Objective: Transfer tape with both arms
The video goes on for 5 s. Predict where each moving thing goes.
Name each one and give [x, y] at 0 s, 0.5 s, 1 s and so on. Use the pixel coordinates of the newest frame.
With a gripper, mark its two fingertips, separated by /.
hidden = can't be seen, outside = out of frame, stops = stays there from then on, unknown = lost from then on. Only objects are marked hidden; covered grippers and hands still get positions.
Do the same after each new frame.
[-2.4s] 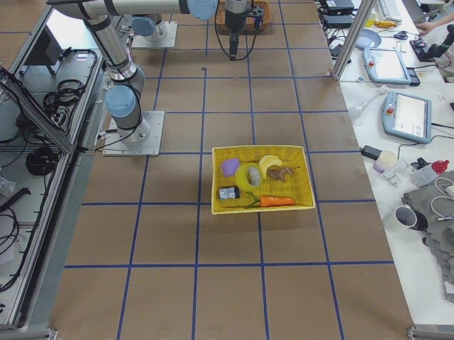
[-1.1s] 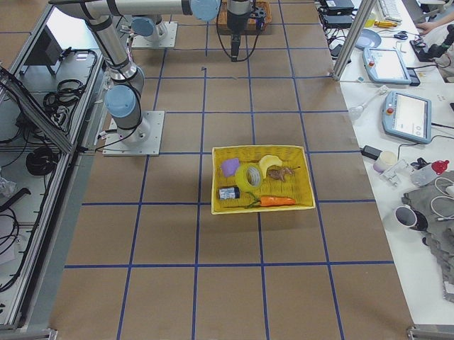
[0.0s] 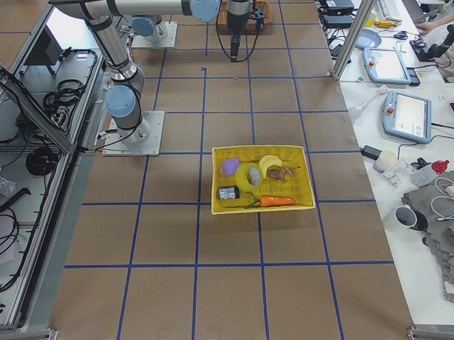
yellow tape roll: [249, 177] [249, 177] [249, 177] [249, 177] [249, 177] [250, 176] [250, 175] [251, 165] [253, 131] [254, 97] [254, 70]
right gripper: [233, 62]/[233, 58] [236, 65]/[237, 61] [249, 108]/[247, 103] [260, 151]/[257, 145] [260, 172]/[256, 165] [259, 175]/[256, 169] [257, 173]/[255, 169] [256, 162]/[255, 160] [256, 128]/[255, 125] [257, 93]/[256, 91] [256, 66]/[255, 64]

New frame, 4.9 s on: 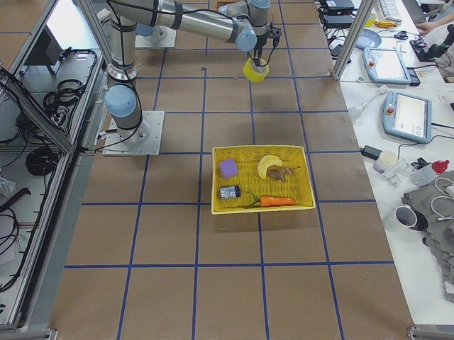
yellow tape roll: [255, 70] [249, 71] [244, 71] [240, 72] [240, 72] [240, 72] [240, 72] [240, 72] [248, 45] [256, 18] hidden
right gripper: [257, 66]/[256, 64] [252, 67]/[251, 65] [247, 68]/[247, 65] [249, 71]/[249, 68] [258, 77]/[258, 73] [256, 78]/[256, 74] [252, 78]/[252, 74] [247, 78]/[247, 74] stops

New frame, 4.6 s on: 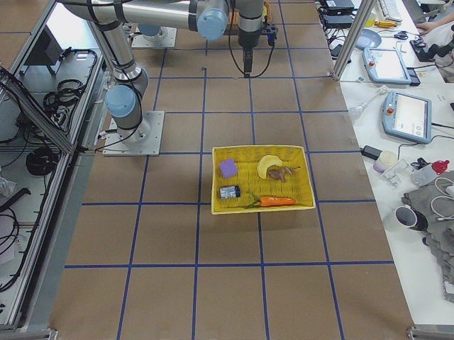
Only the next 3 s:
right gripper: [247, 78]/[247, 74] [246, 77]/[246, 72] [245, 76]/[245, 71] [245, 75]/[245, 70] [243, 73]/[244, 69] [241, 72]/[242, 68] [239, 70]/[240, 67]

